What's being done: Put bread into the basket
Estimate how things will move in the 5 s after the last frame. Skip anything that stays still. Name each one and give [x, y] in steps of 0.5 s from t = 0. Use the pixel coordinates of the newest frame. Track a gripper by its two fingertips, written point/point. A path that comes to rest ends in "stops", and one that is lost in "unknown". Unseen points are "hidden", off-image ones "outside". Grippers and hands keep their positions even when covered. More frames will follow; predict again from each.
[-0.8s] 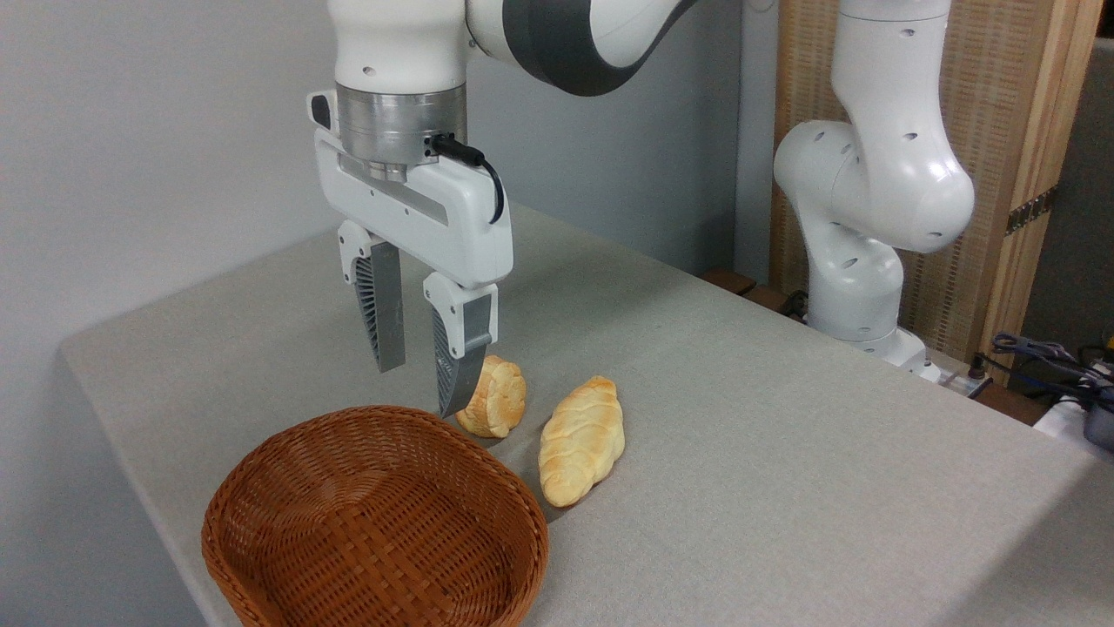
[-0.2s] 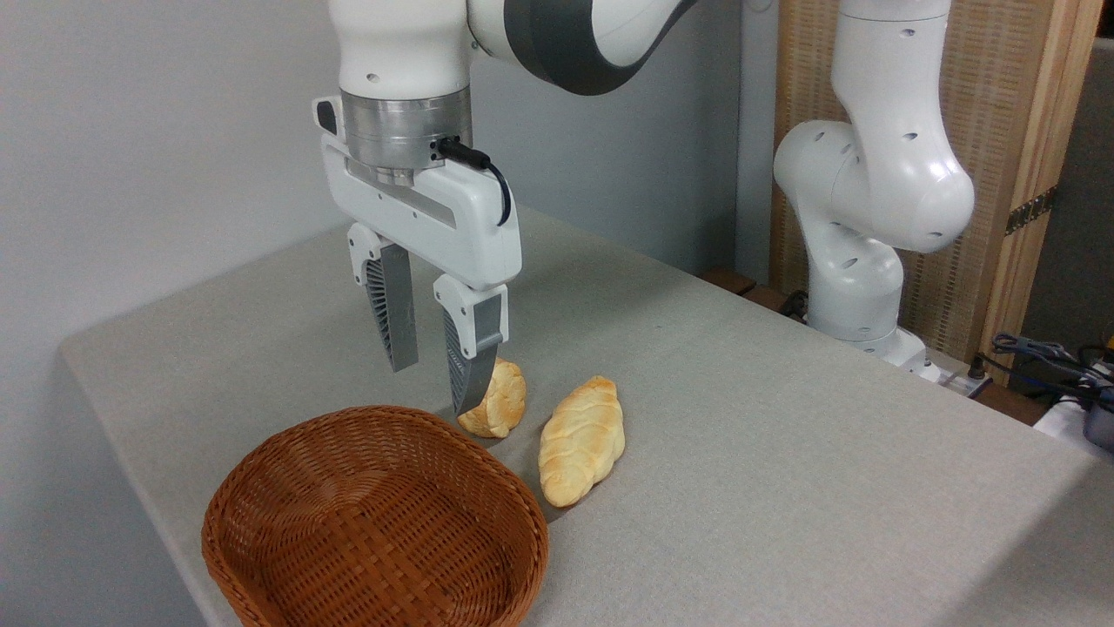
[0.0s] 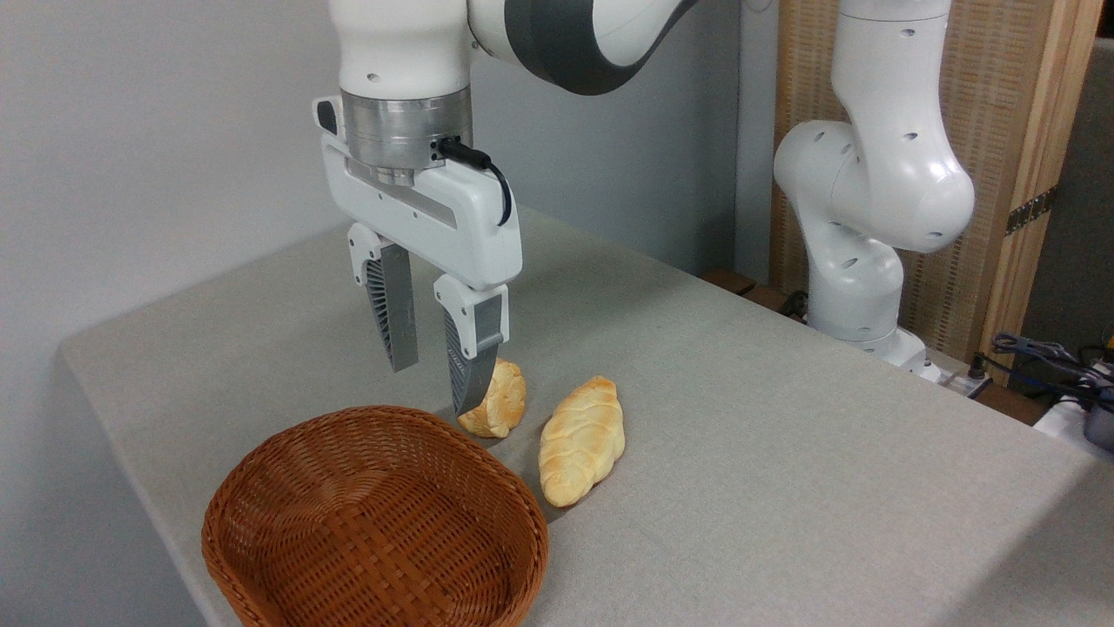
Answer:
small round croissant: [491, 397] [491, 397] [491, 397] [491, 397] [491, 397] [491, 397] [490, 398] [489, 399] [466, 374] [401, 367] [374, 395]
robot gripper: [404, 367]/[467, 411] [406, 367]/[468, 411] [414, 364]/[475, 409] [424, 364]/[484, 405] [438, 364]/[497, 402] [459, 367]/[514, 400] [466, 373]/[507, 399] [473, 379]/[501, 398] [450, 354]/[474, 371] [391, 345]/[414, 364] [362, 373]/[388, 395]

